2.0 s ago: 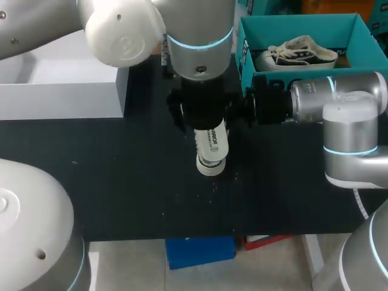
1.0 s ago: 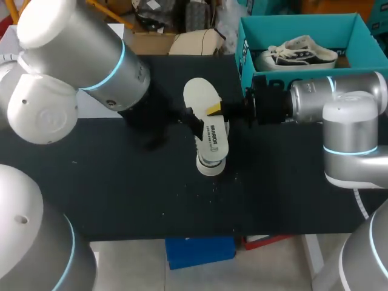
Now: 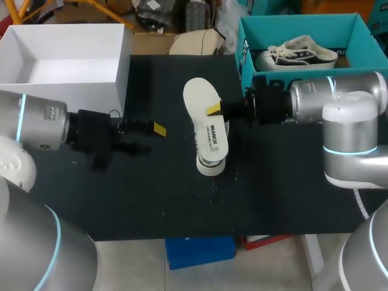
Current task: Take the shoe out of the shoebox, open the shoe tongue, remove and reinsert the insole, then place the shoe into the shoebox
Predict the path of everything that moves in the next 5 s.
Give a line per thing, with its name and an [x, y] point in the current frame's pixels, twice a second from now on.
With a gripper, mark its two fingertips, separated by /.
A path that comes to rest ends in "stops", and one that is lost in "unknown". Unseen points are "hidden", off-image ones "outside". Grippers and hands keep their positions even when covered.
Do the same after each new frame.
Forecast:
white insole: [206, 119] [206, 119] [206, 119] [206, 119] [206, 119] [206, 119] [206, 120] [201, 134] [196, 148] [191, 162] [195, 164]
robot's left gripper: [166, 135]/[152, 149] [160, 129]/[161, 145] [174, 111]/[178, 125] [191, 108]/[194, 119] [202, 117]/[204, 124] [207, 122]/[208, 128] [210, 123]/[210, 125] [209, 132]/[209, 133] [196, 163]/[196, 164] [196, 169]/[195, 170] [199, 174]/[198, 175]
robot's right gripper: [206, 113]/[206, 114] [206, 113]/[206, 114] [206, 113]/[206, 114] [206, 113]/[206, 114] [206, 113]/[206, 114] [206, 113]/[206, 114] [206, 113]/[206, 114] [210, 108]/[213, 116] [229, 102]/[243, 117] [233, 104]/[252, 118] [241, 112]/[263, 122]

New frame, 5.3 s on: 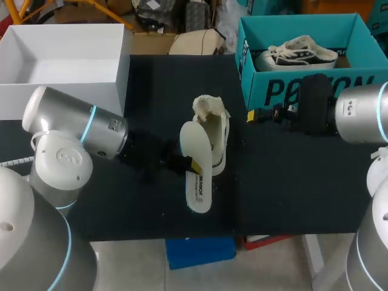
white insole: [197, 165] [198, 165] [197, 166] [198, 162] [200, 161] [201, 162] [202, 162] [206, 159] [206, 155] [206, 152] [209, 147]
robot's left gripper: [200, 172]/[199, 173] [200, 172]/[199, 173] [200, 172]/[199, 173] [200, 168]/[199, 170] [203, 160]/[201, 162] [201, 166]/[199, 168] [203, 165]/[202, 167] [206, 162]/[205, 163] [204, 158]/[203, 160] [208, 154]/[206, 156] [209, 149]/[208, 151]
robot's right gripper: [249, 117]/[273, 124] [253, 127]/[277, 130] [264, 145]/[290, 146] [264, 147]/[291, 149] [266, 148]/[294, 149] [267, 148]/[295, 150] [268, 148]/[295, 150] [269, 149]/[295, 150] stops

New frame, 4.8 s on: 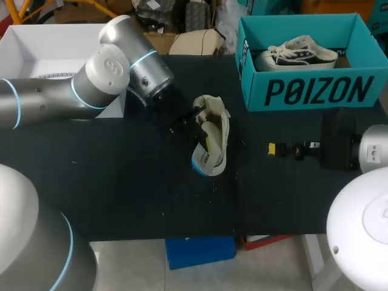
white insole: [208, 149] [210, 144] [212, 141] [212, 145] [212, 143] [213, 141] [214, 138] [216, 138] [218, 139] [217, 142] [215, 140]
robot's left gripper: [209, 151]/[208, 153] [211, 147]/[209, 148] [214, 144]/[212, 145] [218, 148]/[207, 156] [211, 158]/[209, 160] [210, 155]/[208, 156] [210, 151]/[208, 153] [213, 152]/[212, 153] [218, 153]/[217, 154] [217, 159]/[216, 161] [214, 156]/[213, 157]

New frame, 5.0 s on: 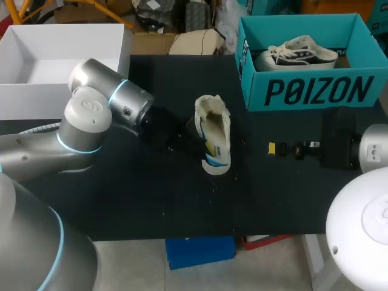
robot's left gripper: [214, 156]/[213, 157] [210, 151]/[209, 152] [211, 146]/[210, 148] [211, 144]/[209, 146] [218, 137]/[205, 157] [211, 149]/[204, 158] [208, 151]/[199, 159] [209, 154]/[209, 154] [209, 149]/[209, 149] [211, 152]/[210, 152] [219, 151]/[210, 157]

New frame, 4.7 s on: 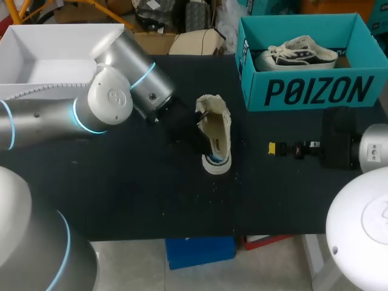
robot's left gripper: [213, 154]/[213, 154] [222, 144]/[204, 154] [210, 142]/[205, 144] [200, 121]/[200, 121] [185, 97]/[185, 97] [200, 86]/[200, 86] [220, 111]/[220, 111] [222, 120]/[222, 120] [206, 107]/[206, 107] [203, 113]/[203, 113] [208, 121]/[208, 121]

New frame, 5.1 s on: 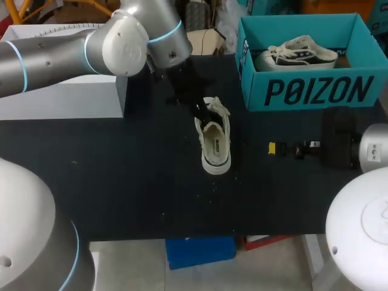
white insole: [215, 138] [215, 138] [215, 138] [215, 138] [215, 138] [216, 131] [214, 119] [196, 91] [170, 67] [114, 61] [72, 63]
black and white canvas shoe: [214, 135] [214, 135] [214, 135] [214, 135] [214, 135] [215, 127] [212, 116] [192, 88] [164, 64] [108, 60] [65, 62]
robot's left gripper: [206, 120]/[206, 120] [200, 115]/[186, 119] [203, 123]/[191, 126] [207, 135]/[195, 137] [205, 138]/[195, 139] [202, 136]/[201, 136] [204, 115]/[203, 115] [198, 86]/[197, 86] [152, 66]/[151, 67] [96, 66]/[95, 67] [56, 72]/[55, 73]

